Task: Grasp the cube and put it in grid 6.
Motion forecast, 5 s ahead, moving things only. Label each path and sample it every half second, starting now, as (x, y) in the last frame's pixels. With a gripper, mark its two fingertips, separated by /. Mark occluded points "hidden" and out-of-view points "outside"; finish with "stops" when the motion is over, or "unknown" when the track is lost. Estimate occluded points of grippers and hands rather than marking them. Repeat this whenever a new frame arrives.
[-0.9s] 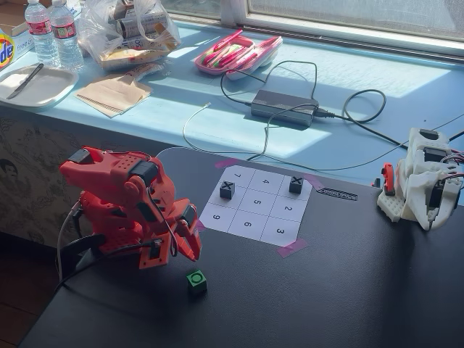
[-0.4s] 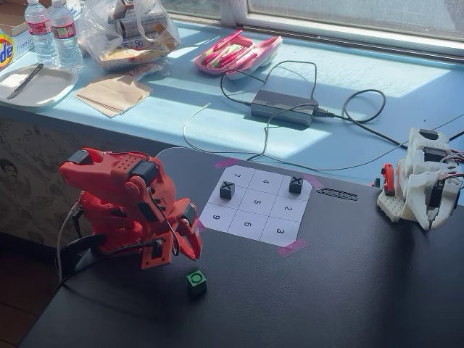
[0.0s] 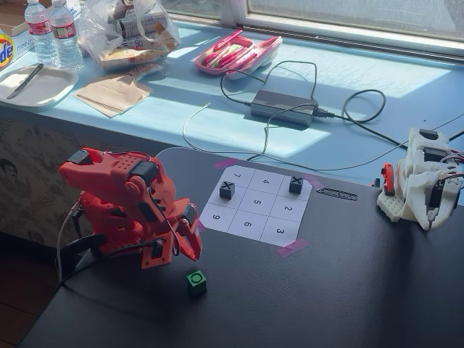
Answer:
green cube marked O: (196, 282) (196, 282) (196, 282) (196, 282) (196, 282) (196, 282) hidden hidden hidden hidden (248, 223)
gripper: (195, 258)/(196, 258) (195, 258)/(196, 258) (195, 258)/(196, 258) (201, 242)/(212, 248) (183, 269)/(194, 286) (190, 278)/(202, 294) (192, 283)/(197, 290) (233, 244)/(241, 247) (244, 216)/(252, 215) (238, 222)/(248, 221) (246, 213)/(273, 207)

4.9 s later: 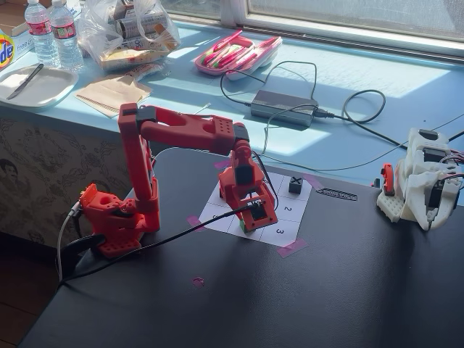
gripper: (241, 220)/(267, 216) (231, 214)/(247, 205) (196, 241)/(198, 241) (193, 247)/(193, 247) stops

